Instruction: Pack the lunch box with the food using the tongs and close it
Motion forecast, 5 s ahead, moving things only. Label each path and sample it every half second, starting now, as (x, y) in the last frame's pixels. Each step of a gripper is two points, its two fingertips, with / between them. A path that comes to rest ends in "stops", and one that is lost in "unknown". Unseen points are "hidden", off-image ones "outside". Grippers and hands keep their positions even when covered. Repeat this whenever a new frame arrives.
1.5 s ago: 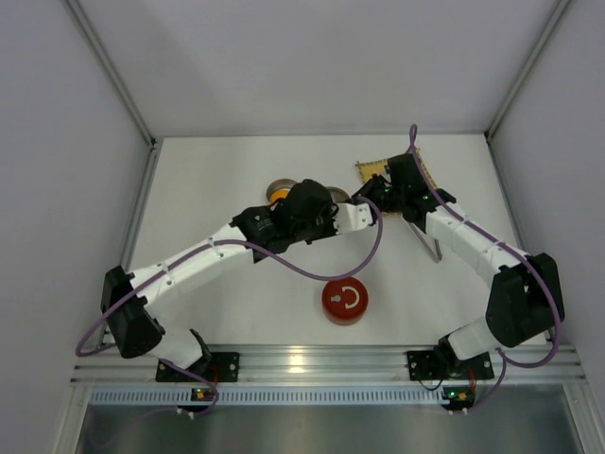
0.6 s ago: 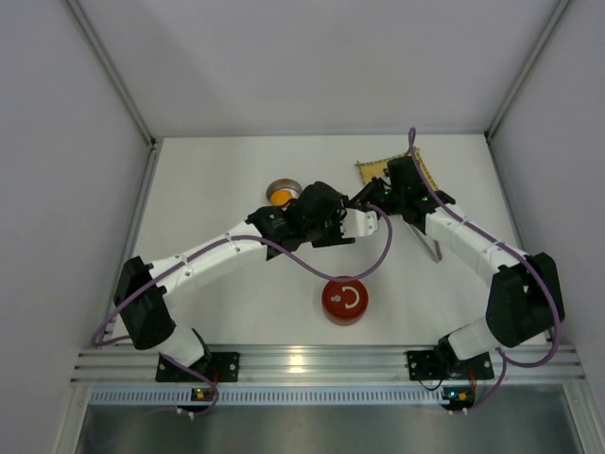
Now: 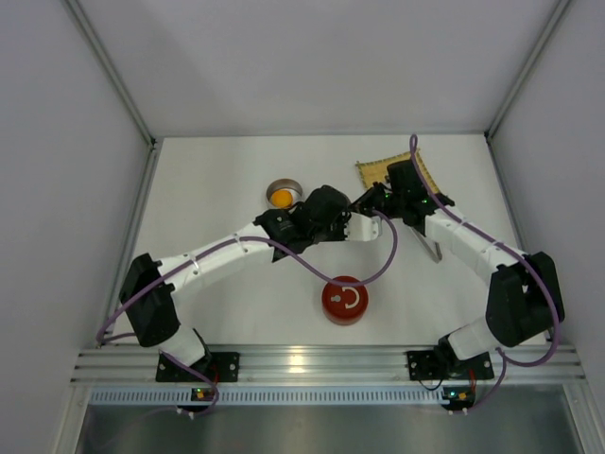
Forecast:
round brown lid: (335, 208) (317, 211) (296, 209) (281, 196) (284, 195) stops
robot's left gripper: (332, 217)/(332, 218) (326, 224)/(326, 225) (288, 200)/(289, 201) (279, 190)/(280, 191) (284, 187)/(285, 188) (284, 186)/(287, 188) (282, 185)/(289, 188) (283, 180)/(285, 182) (283, 181)/(286, 183) (281, 185)/(285, 188) (284, 186)/(286, 188)
robot's right gripper: (333, 217)/(334, 218) (325, 207)/(336, 231) (351, 178)/(361, 204) (372, 170)/(381, 194) (381, 164)/(390, 185) (380, 166)/(389, 187) (379, 168)/(388, 190) stops

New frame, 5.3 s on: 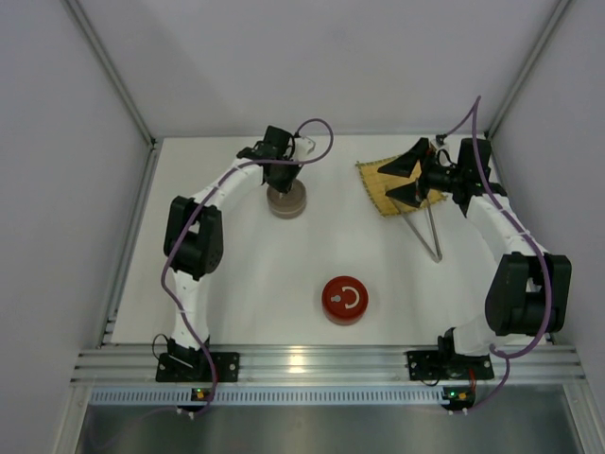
round brown lid: (286, 197) (287, 205) (287, 214) (290, 222) (293, 233) (288, 243) (280, 253) (278, 259) (276, 262) (273, 258) (276, 256)
round metal lunch container: (286, 199) (287, 207) (288, 216) (291, 224) (294, 236) (289, 246) (281, 256) (281, 261) stops
robot's left gripper: (287, 189)/(288, 190) (283, 211)/(284, 212) (290, 209)/(291, 210) (297, 218)/(298, 219) (290, 231)/(296, 236) (284, 239)/(285, 239) (275, 252)/(276, 253) (274, 257)/(275, 257) (271, 263)/(272, 264) stops

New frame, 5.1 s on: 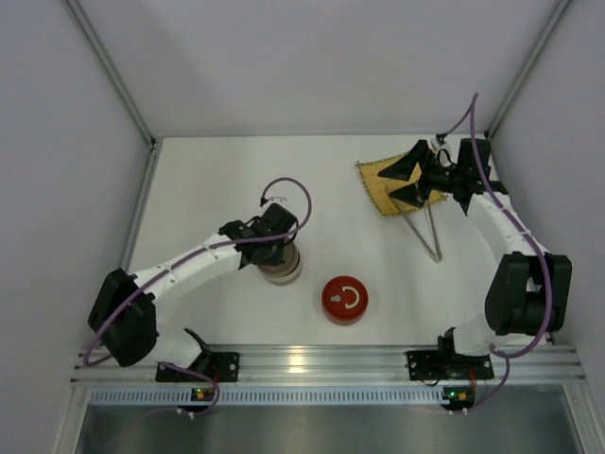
round brown lid: (278, 256) (279, 256) (281, 259) (280, 261) (279, 262) (279, 264) (293, 275) (298, 291) stops
round metal lunch container: (281, 263) (281, 263) (281, 263) (280, 264) (280, 265) (280, 266) (294, 276) (298, 292) stops
robot's left gripper: (273, 257)/(275, 258) (276, 256)/(277, 256) (278, 258)/(280, 258) (276, 261)/(278, 261) (276, 262)/(277, 262) (277, 263)/(278, 264) (293, 275)/(294, 276) (292, 288)/(292, 289) (294, 288)/(294, 290) (287, 286)/(284, 301) (284, 290)/(283, 298)

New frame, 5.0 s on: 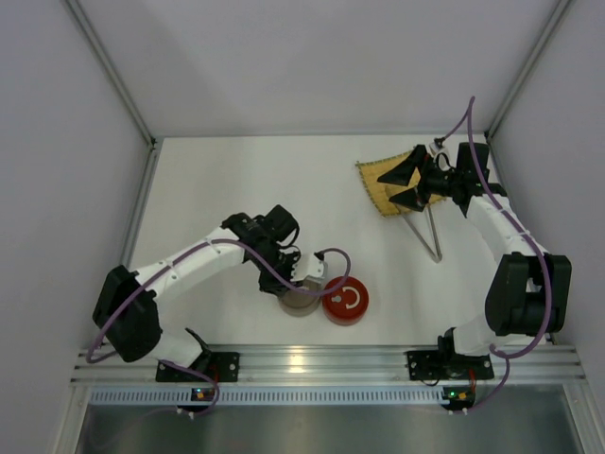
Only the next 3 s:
robot's left gripper: (284, 291)/(283, 297) (294, 276)/(294, 276) (298, 291)/(298, 292) (296, 299)/(296, 299) (266, 212)/(275, 221) (199, 218)/(227, 221) (191, 244)/(221, 247)
robot's right gripper: (379, 179)/(389, 198) (378, 179)/(389, 198) (378, 179)/(389, 198) (378, 179)/(389, 198) (383, 183)/(400, 193) (405, 217)/(433, 214) (416, 232)/(447, 225)

